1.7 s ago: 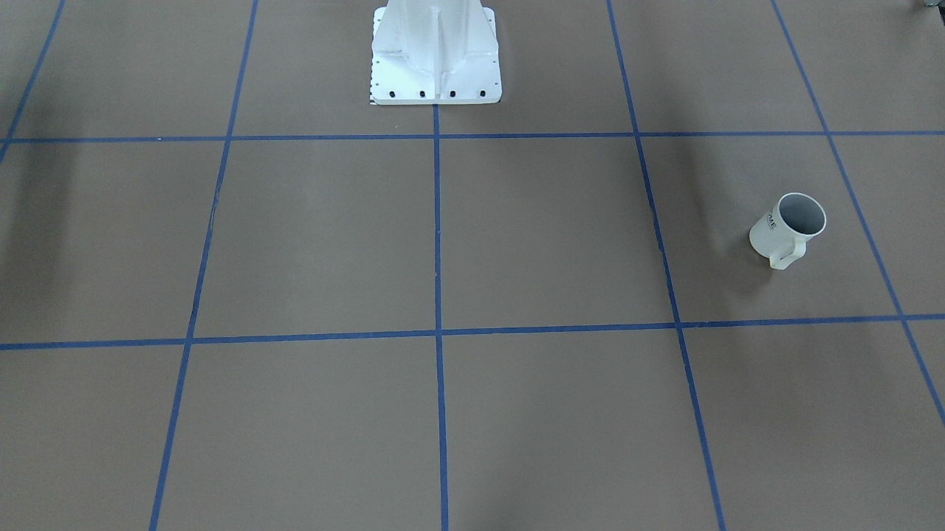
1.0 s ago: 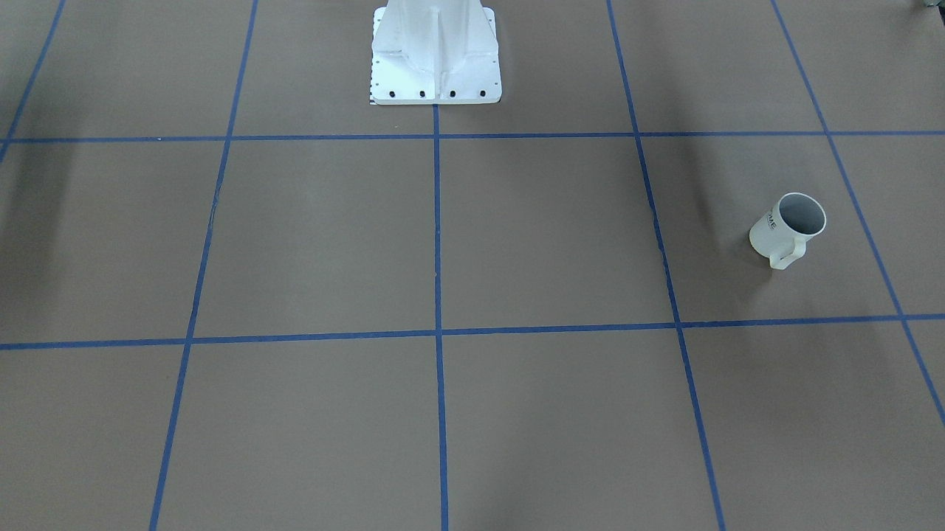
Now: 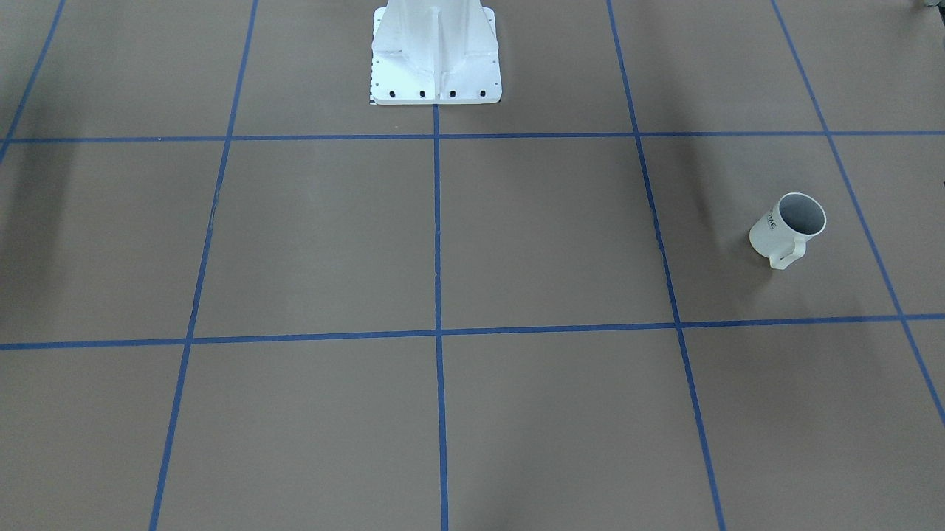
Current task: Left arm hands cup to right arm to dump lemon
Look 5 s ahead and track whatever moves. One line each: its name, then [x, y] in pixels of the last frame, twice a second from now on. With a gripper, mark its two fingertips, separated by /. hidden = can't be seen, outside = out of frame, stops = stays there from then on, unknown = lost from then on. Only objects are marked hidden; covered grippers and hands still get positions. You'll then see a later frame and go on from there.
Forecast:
white mug: [786, 230] [786, 230] [786, 230] [786, 230] [772, 233] [758, 235] [740, 243] [672, 253] [585, 255] [526, 271] [466, 288]
robot's left gripper: outside/[938, 195] [930, 218]/[879, 210] [884, 220]/[836, 215] [845, 220]/[799, 215] [833, 224]/[797, 220] [799, 222]/[797, 222] [770, 233]/[768, 233] [708, 246]/[706, 247] [614, 239]/[612, 240] [550, 240]/[548, 241] [485, 265]/[483, 266]
robot's right gripper: outside outside outside outside outside outside outside outside [6, 250]/outside [174, 279]/[116, 295] [314, 265]/[257, 283]

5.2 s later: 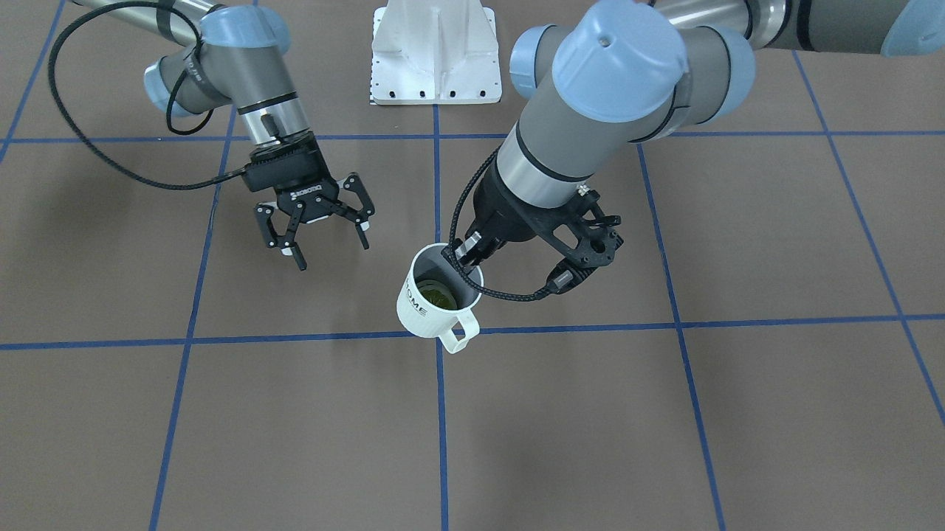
white mug: [439, 295] [431, 285] [423, 275] [413, 262] [403, 249] [396, 240] [392, 234] [391, 226] [390, 218] [389, 211] [388, 203]
yellow-green lemon: [434, 296] [427, 288] [420, 279] [411, 266] [402, 252] [396, 243] [392, 236] [391, 228] [390, 220] [389, 212] [388, 205]
robot's left gripper: [464, 269]/[462, 270] [455, 261]/[453, 262] [446, 249]/[444, 250] [441, 236]/[439, 237] [426, 223]/[424, 224] [419, 217]/[417, 218] [413, 210]/[411, 211] [410, 202]/[408, 203] [412, 194]/[410, 195] [417, 186]/[415, 187] [411, 179]/[409, 180]
robot's right gripper: [365, 248]/[307, 267] [416, 219]/[358, 237] [419, 212]/[359, 227] stops

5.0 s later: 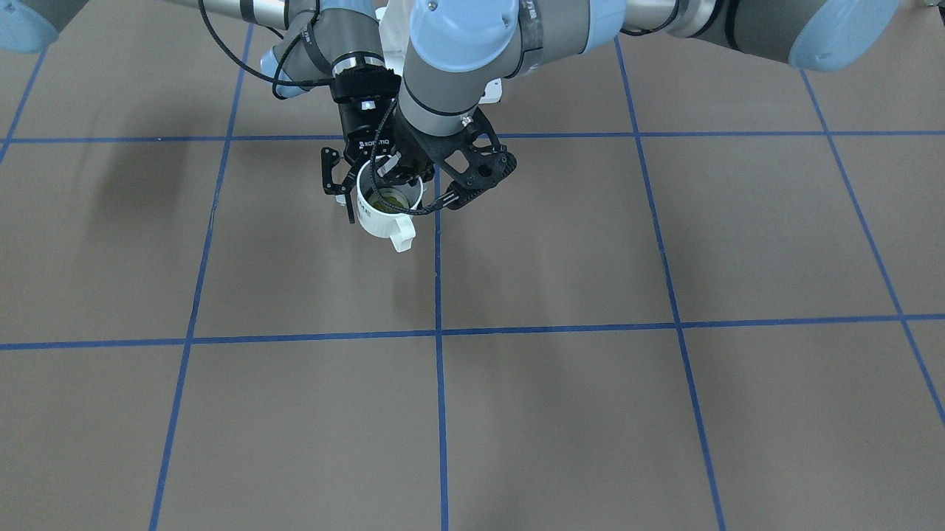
white mug: [388, 204] [388, 201] [388, 199] [380, 200] [372, 202] [320, 220] [232, 231] [137, 220] [42, 209] hidden hidden
yellow-green lemon: [388, 205] [388, 203] [388, 201] [381, 204] [375, 207] [326, 225] [286, 239] hidden hidden hidden hidden
robot's left gripper: [412, 180]/[410, 181] [407, 176]/[405, 177] [407, 173]/[403, 175] [434, 155]/[398, 176] [510, 168]/[453, 203] [603, 195]/[545, 227] [660, 221]/[600, 252] [667, 233]/[608, 264] [672, 244]/[613, 277] stops
robot's right gripper: [416, 213]/[354, 222] [416, 214]/[355, 223] [418, 212]/[363, 221] [420, 208]/[366, 218] [414, 211]/[359, 222] [361, 238]/[306, 248] [266, 255]/[212, 263] [143, 227]/[96, 236] [59, 209]/[24, 219] outside outside

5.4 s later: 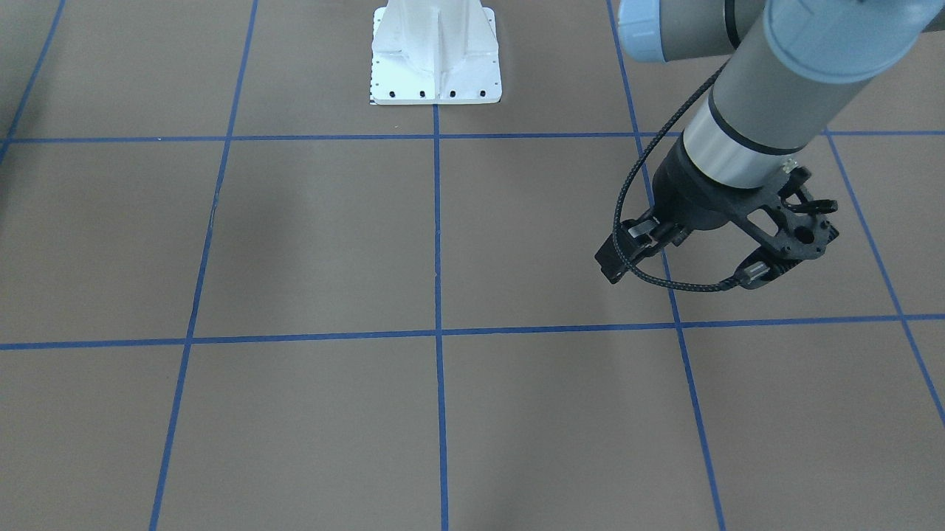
robot's left gripper: [669, 243]/[610, 276] [666, 242]/[607, 274] [665, 240]/[605, 272] [665, 240]/[605, 272] [665, 240]/[603, 272] [666, 240]/[603, 272] [666, 237]/[602, 270] [664, 239]/[601, 273] [653, 241]/[591, 273] [653, 251]/[591, 285] [622, 273]/[556, 309]
robot's right gripper: outside outside outside outside outside outside outside outside outside outside [115, 299]/[110, 303]

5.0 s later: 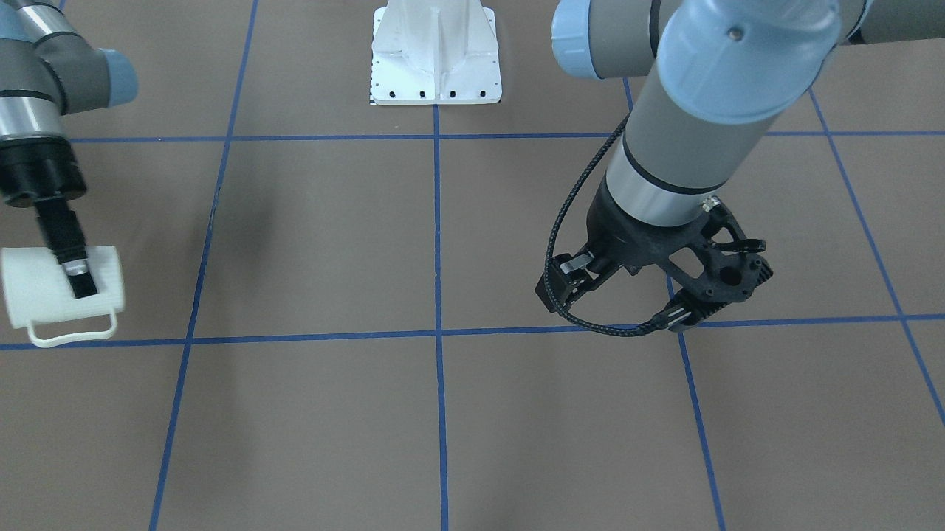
white mug: [62, 291] [204, 280] [302, 263] [343, 255] [363, 250] [379, 245] [382, 243] stops
robot's left gripper: [625, 272]/[559, 307] [601, 281]/[533, 315] [556, 268]/[492, 303] [495, 240]/[430, 271] [469, 232]/[406, 259] [456, 229]/[395, 255] [437, 221]/[395, 240] [429, 210]/[389, 227] [421, 206]/[386, 220] [410, 208]/[396, 214] [405, 207]/[403, 207]
robot's right gripper: [96, 298]/[95, 302] [291, 286]/[253, 290] [357, 273]/[309, 277] [380, 269]/[327, 275] [395, 268]/[341, 273] [413, 261]/[358, 266] [413, 257]/[358, 261] [413, 255]/[358, 259] [413, 254]/[358, 258] [412, 253]/[357, 257] [412, 248]/[350, 252]

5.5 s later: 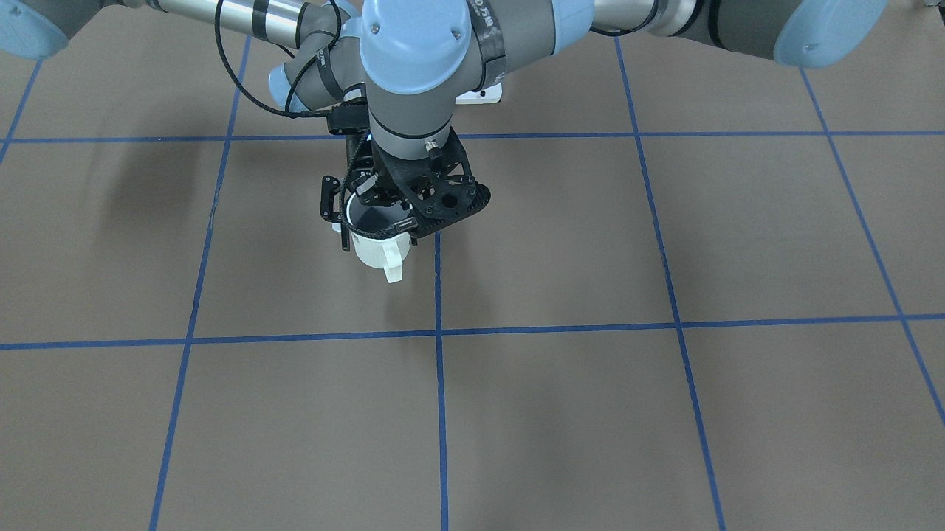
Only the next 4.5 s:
white mug: [380, 233] [387, 237] [404, 253] [489, 272] [633, 290] [746, 287] [764, 270] [781, 254] [792, 242] [790, 243]
robot's left gripper: [406, 203]/[404, 204] [401, 197]/[398, 198] [417, 210]/[415, 211] [507, 249]/[504, 250] [664, 267]/[662, 268] [790, 271]/[787, 271] [844, 255]/[842, 255] [831, 238]/[829, 237] [827, 233]/[825, 233] [820, 234]/[819, 234]
robot's right gripper: [411, 245]/[349, 250] [416, 240]/[355, 246] [420, 234]/[359, 241] [417, 237]/[355, 245] [370, 273]/[308, 283] [282, 316]/[216, 335] [130, 322]/[56, 346] [34, 278]/outside [15, 259]/outside [15, 257]/outside

